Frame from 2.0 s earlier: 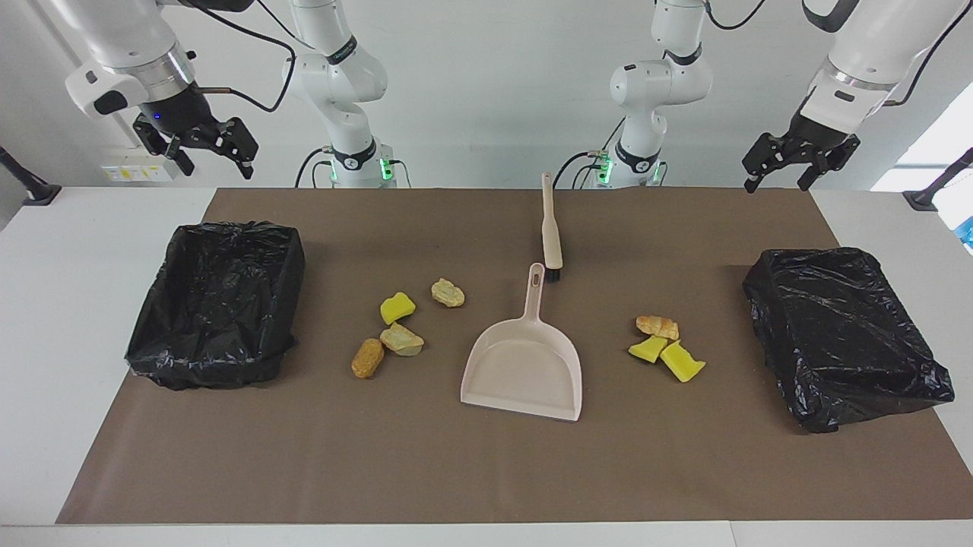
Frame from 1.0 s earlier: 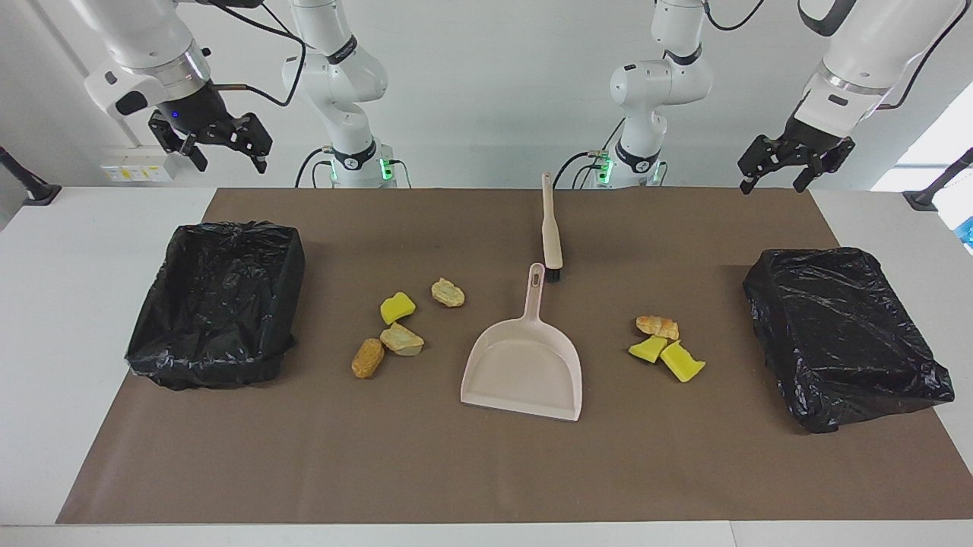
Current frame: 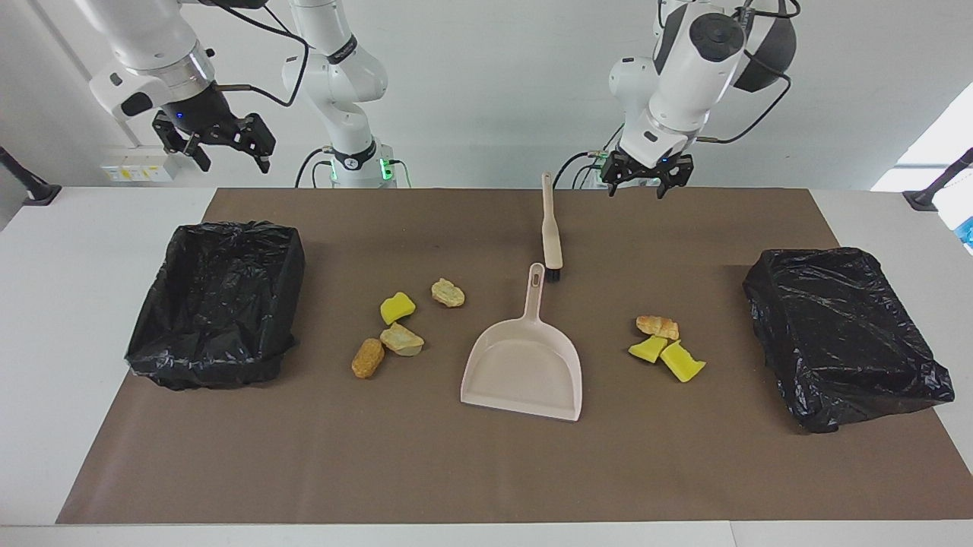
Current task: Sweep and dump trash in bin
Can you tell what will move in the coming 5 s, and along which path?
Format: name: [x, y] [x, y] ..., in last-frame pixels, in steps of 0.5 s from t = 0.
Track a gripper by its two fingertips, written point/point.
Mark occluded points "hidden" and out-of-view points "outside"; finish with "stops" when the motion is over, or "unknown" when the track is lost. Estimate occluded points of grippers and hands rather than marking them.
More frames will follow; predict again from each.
beige hand brush: [550, 232] [550, 232] [550, 232] [550, 232] [550, 232] [550, 232] [550, 232] [551, 232] [555, 232] [579, 242] [660, 257]
robot's left gripper: [612, 193]/[657, 195] [575, 183]/[616, 185] [541, 194]/[578, 195] [531, 196]/[566, 196] [529, 197]/[565, 197] [528, 203]/[563, 203] [531, 206]/[564, 205] [535, 210]/[565, 209] [547, 210]/[558, 210] [569, 215]/[579, 215] [654, 227]/[665, 228]
robot's right gripper: [209, 167]/[264, 170] [213, 164]/[268, 166] [215, 167]/[269, 169] [248, 205]/[302, 205] [307, 252]/[358, 248] [362, 281]/[410, 279] [368, 282]/[416, 280] [368, 282]/[416, 280] [368, 282]/[416, 280] [369, 283]/[418, 282] [434, 285]/[480, 287]

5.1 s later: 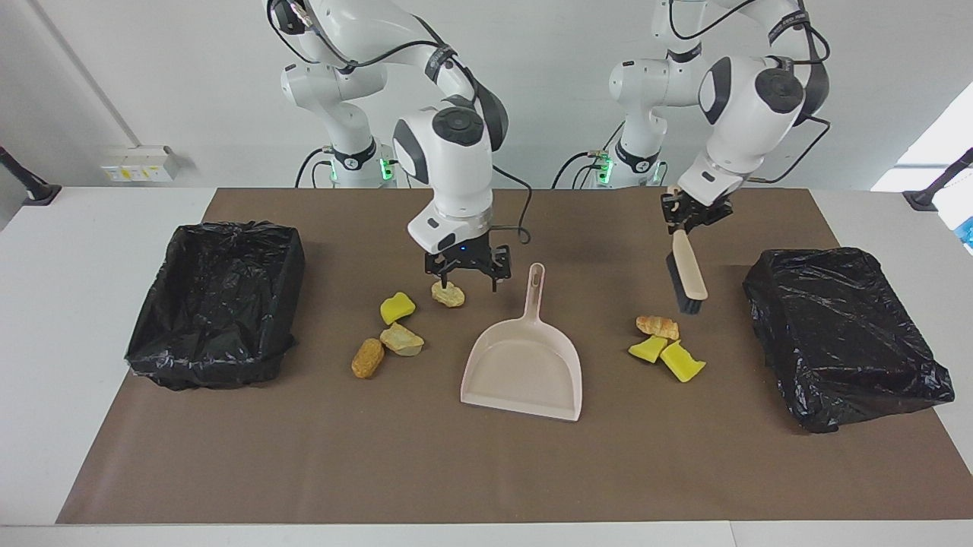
beige hand brush: [686, 261] [742, 302] [743, 327] [740, 327] [739, 327] [733, 328] [721, 330] [693, 316] [674, 315] [621, 304] [602, 293]
pale pink dustpan: [523, 360] [523, 360] [523, 360] [524, 359] [524, 357] [526, 349] [532, 338] [520, 324] [523, 321] stops
small croissant: [657, 327] [657, 327] [657, 327] [657, 327] [657, 327] [657, 327] [657, 327] [656, 326] [647, 324] [604, 310] [578, 301]
small yellow sponge piece: [648, 348] [648, 348] [648, 348] [648, 348] [648, 348] [648, 348] [648, 348] [645, 347] [630, 342] [578, 334] [549, 328]
yellow and green sponge piece: [683, 362] [683, 362] [683, 362] [683, 362] [683, 362] [682, 362] [682, 362] [681, 357] [655, 352] [599, 337] [570, 329]
robot's left gripper: [681, 232]/[693, 233] [735, 281]/[748, 281] [731, 298]/[744, 298] [728, 297]/[740, 298] [727, 297]/[740, 298] [729, 298]/[742, 299] [706, 301]/[719, 302] [686, 286]/[698, 287] [650, 285]/[662, 285] [596, 269]/[607, 271] [585, 259]/[596, 261]
robot's right gripper: [453, 287]/[498, 291] [512, 289]/[554, 293] [506, 293]/[546, 298] [508, 293]/[539, 297] [514, 293]/[529, 294] [514, 290]/[528, 289] [486, 274]/[498, 267] [458, 295]/[464, 283] [464, 301]/[469, 289] stops

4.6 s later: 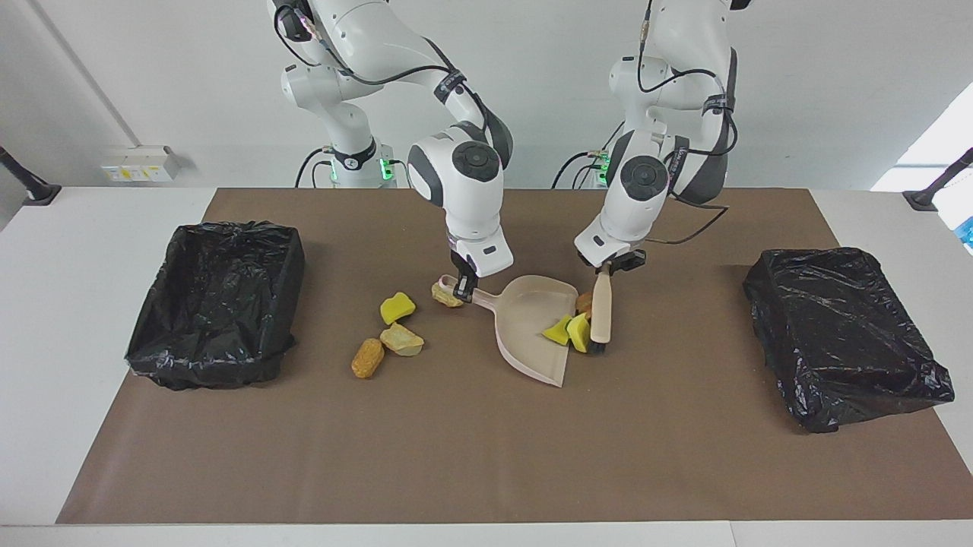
beige hand brush: [601, 299] [602, 291] [608, 282] [668, 275] [618, 264] [568, 253] [519, 243] [507, 243] stops
pale pink dustpan: [528, 324] [528, 324] [529, 323] [523, 310] [419, 295] [314, 281] [212, 267] [164, 258] [164, 257] [157, 238] [177, 236]
small croissant: [587, 305] [575, 300] [564, 294] [562, 281] [457, 267] [352, 253] [250, 240] [213, 237] [236, 265] [258, 290] [258, 290]
small yellow sponge piece: [558, 331] [547, 327] [536, 323] [528, 311] [420, 300] [311, 290] [206, 279] [160, 269] [185, 276] [202, 286] [199, 292]
yellow and green sponge piece: [578, 331] [568, 328] [558, 324] [551, 311] [443, 298] [335, 286] [230, 273] [189, 271] [211, 286] [222, 301] [216, 306]
robot's left gripper: [591, 267]/[602, 269] [584, 254]/[596, 256] [631, 254]/[643, 253] [653, 246]/[664, 245] [619, 231]/[630, 230] [535, 219]/[545, 218] [507, 220]/[517, 219] [497, 220]/[506, 220] [491, 223]/[512, 221] [507, 235]/[544, 228] [582, 259]/[620, 252]
robot's right gripper: [466, 302]/[471, 291] [463, 312]/[466, 300] [471, 312]/[474, 300] [458, 299]/[462, 287] [368, 292]/[371, 278] [249, 290]/[253, 275] [117, 263]/[123, 249] [68, 236]/[75, 221] [74, 215]/[83, 201] [44, 176]/[55, 163] [123, 197]/[137, 186]

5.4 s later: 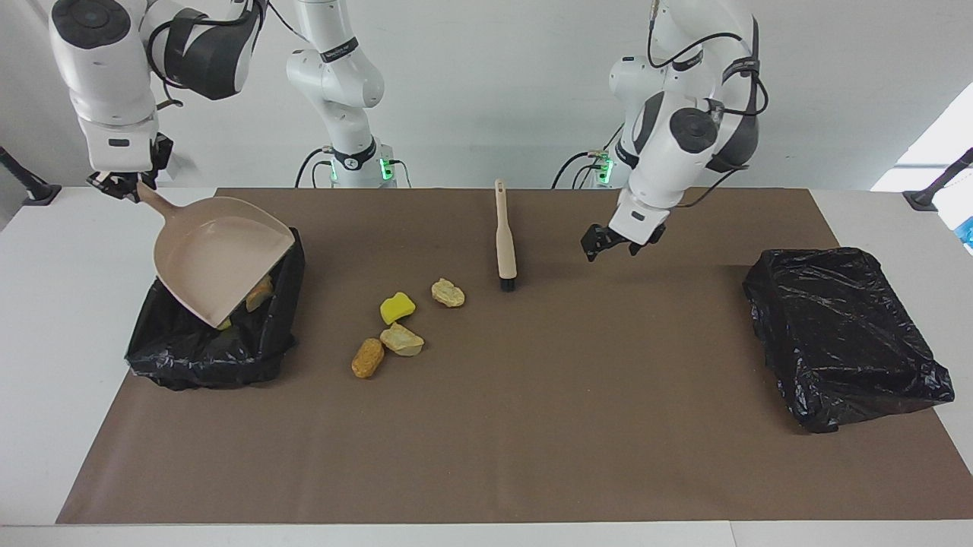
pale pink dustpan: [217, 252] [349, 329] [451, 351] [483, 361] [506, 378] stops
robot's left gripper: [662, 249]/[704, 245] [712, 222]/[759, 219] [731, 195]/[781, 193] [742, 196]/[793, 195] [730, 231]/[780, 231] [653, 267]/[702, 270] [525, 284]/[570, 287] [485, 280]/[528, 285] [475, 294]/[515, 299] [486, 302]/[528, 306] [487, 303]/[527, 307]
robot's right gripper: [219, 213]/[235, 206] [322, 252]/[339, 250] [437, 280]/[452, 279] [496, 309]/[511, 309] [434, 320]/[481, 318] [311, 321]/[365, 309] [240, 276]/[300, 267] [225, 220]/[285, 213] [183, 218]/[243, 216] [183, 204]/[238, 209] [217, 196]/[270, 202]

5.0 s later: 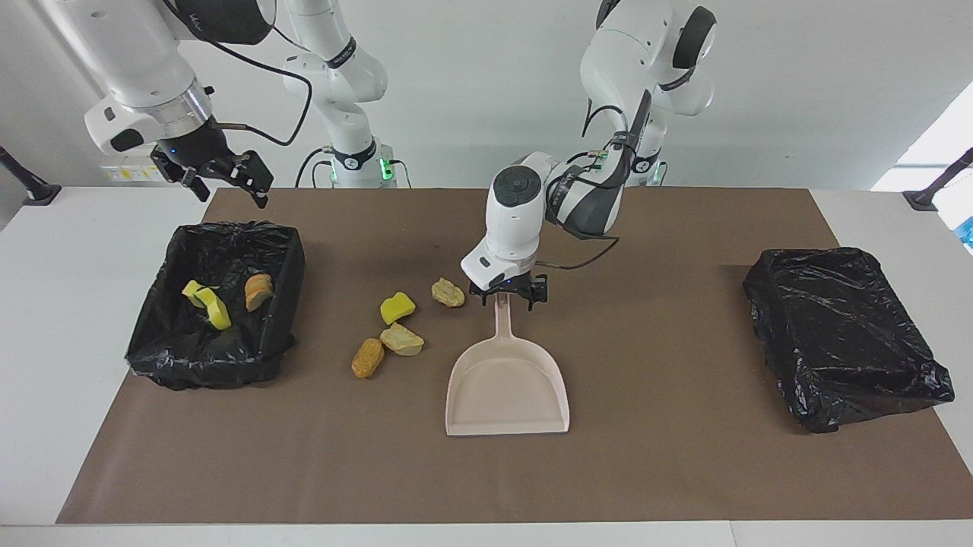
beige hand brush: hidden hidden hidden [505, 243] [505, 243] [505, 243] [505, 243] [505, 243] [501, 243] [455, 256] [394, 279]
pale pink dustpan: [506, 378] [506, 378] [565, 375] [626, 372] [659, 360] [664, 313] [636, 304] [627, 304] [626, 301] [601, 301] [571, 301]
robot's left gripper: [487, 303]/[527, 307] [496, 305]/[511, 307] [541, 304]/[557, 307] [639, 301]/[655, 307] [729, 272]/[743, 283] [731, 263]/[741, 275] [701, 261]/[709, 273] [697, 267]/[704, 280] [700, 268]/[707, 280] [684, 268]/[689, 281] [638, 272]/[643, 284]
robot's right gripper: [216, 196]/[269, 202] [222, 201]/[275, 206] [241, 214]/[294, 217] [366, 223]/[413, 224] [448, 213]/[490, 216] [478, 202]/[515, 206] [485, 203]/[519, 205] [491, 212]/[516, 212] [493, 213]/[511, 214] [478, 211]/[488, 212] [399, 240]/[411, 242]

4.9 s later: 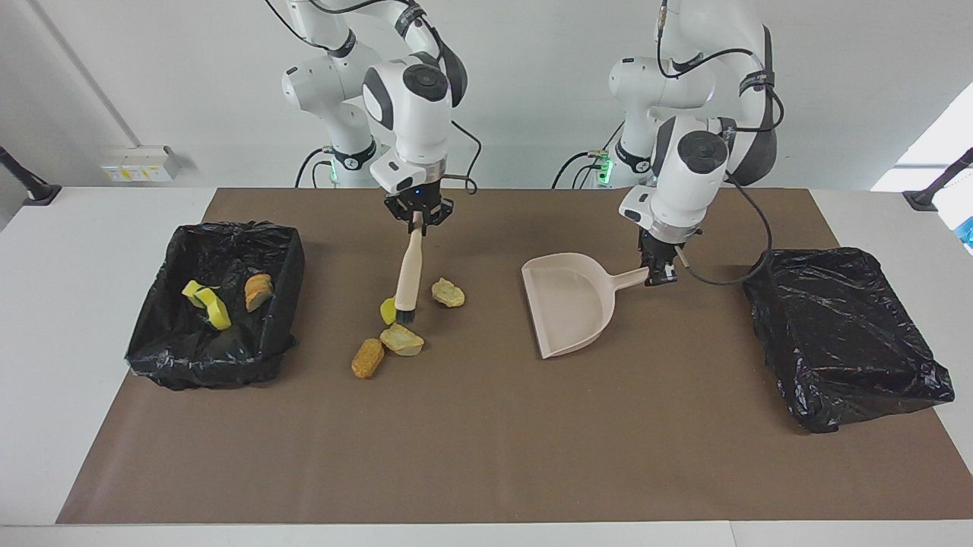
beige hand brush: [409, 269] [362, 303] [352, 315] [404, 306] [500, 284] [506, 280] [457, 272] [454, 244] [491, 217] [524, 220] [531, 223]
pale pink dustpan: [576, 301] [558, 300] [550, 299] [550, 299] [550, 299] [550, 300] [550, 303] [562, 311] [620, 322] [704, 308] [750, 301]
yellow sponge chunk: [397, 307] [397, 307] [398, 306] [432, 293] [513, 268] [532, 273] [525, 285] [534, 294] [586, 307] [665, 291] [708, 283]
pale ridged pastry: [447, 292] [447, 292] [447, 292] [469, 282] [523, 261] [543, 264] [549, 268] [556, 274] [606, 282] [686, 267] [730, 258]
pale bread chunk: [401, 339] [401, 339] [403, 338] [446, 325] [536, 300] [556, 301] [560, 304] [571, 311] [628, 320] [711, 306] [757, 299]
orange-brown nugget: [366, 359] [369, 359] [377, 358] [432, 349] [526, 331] [544, 334] [548, 338] [564, 346] [635, 360] [725, 349] [774, 342]
robot's left gripper: [646, 271]/[651, 284] [623, 270]/[628, 282] [615, 268]/[621, 280] [616, 269]/[621, 281] [615, 269]/[621, 281] [615, 269]/[621, 281] [616, 270]/[622, 281] [624, 273]/[632, 284] [679, 271]/[690, 282] [767, 249]/[781, 260] [846, 246]/[862, 258]
robot's right gripper: [413, 232]/[424, 233] [330, 277]/[342, 277] [349, 283]/[360, 281] [415, 271]/[426, 269] [495, 251]/[506, 248] [507, 242]/[518, 239] [446, 232]/[457, 232] [458, 197]/[469, 198] [488, 183]/[498, 184] [521, 193]/[530, 192] [507, 185]/[541, 184]

